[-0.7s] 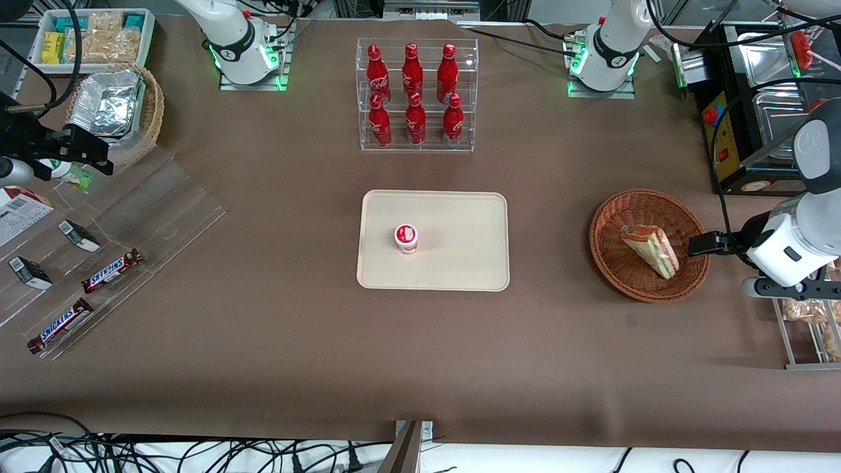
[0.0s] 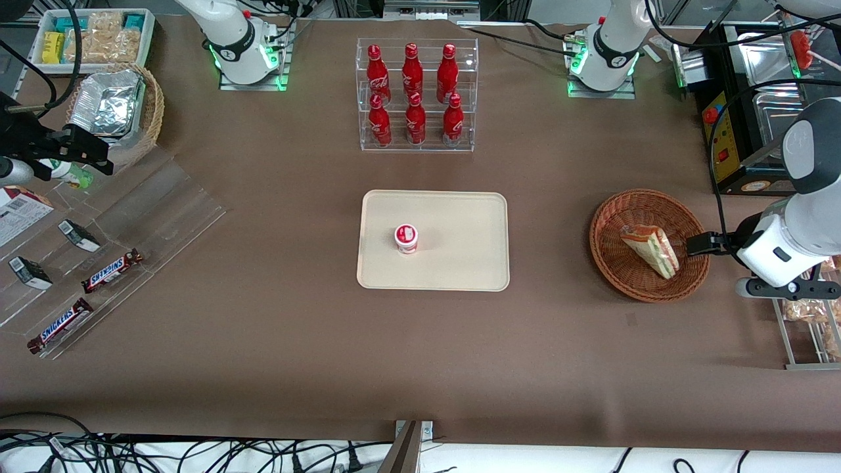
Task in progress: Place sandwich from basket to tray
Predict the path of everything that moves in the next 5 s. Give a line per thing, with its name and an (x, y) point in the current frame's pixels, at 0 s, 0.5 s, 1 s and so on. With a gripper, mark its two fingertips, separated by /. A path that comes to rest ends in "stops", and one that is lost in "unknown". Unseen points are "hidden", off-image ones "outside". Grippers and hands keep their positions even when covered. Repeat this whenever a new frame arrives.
wrapped triangular sandwich: (652, 250) (652, 250) (652, 250) (652, 250) (652, 250) (652, 250) (652, 250) (652, 250) (652, 252) (647, 255) (608, 250)
gripper: (691, 252)/(741, 253) (691, 273)/(731, 255) (658, 282)/(692, 260) (646, 267)/(679, 247) (644, 255)/(675, 235) (646, 257)/(674, 234) (643, 256)/(670, 232) (640, 251)/(666, 228) (646, 247)/(657, 238) (642, 247)/(655, 239) (598, 233)/(614, 228)

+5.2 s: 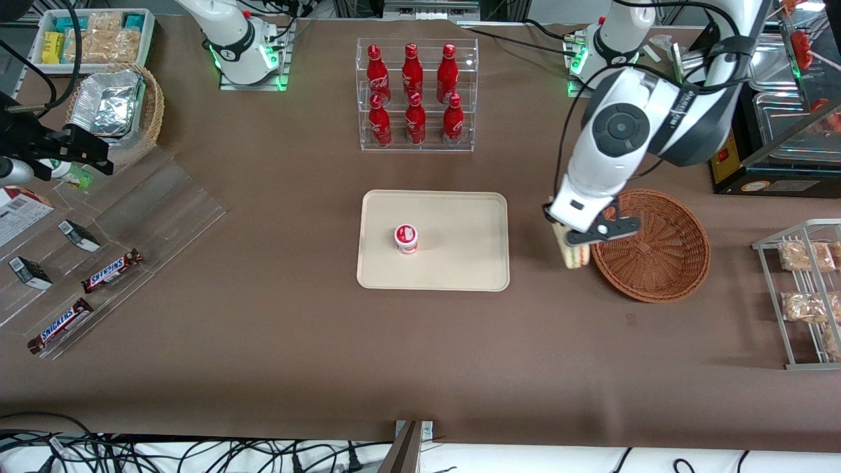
wrapped triangular sandwich: (570, 243) (502, 235) (471, 237) stops
gripper: (560, 221)/(576, 217) (493, 212)/(509, 211) (463, 218)/(477, 218) (464, 224)/(478, 224) (467, 226)/(481, 225) (467, 228)/(481, 228) (462, 227)/(484, 226) (453, 228)/(488, 225) (449, 226)/(486, 216) (469, 238)/(508, 225) (521, 254)/(562, 239)

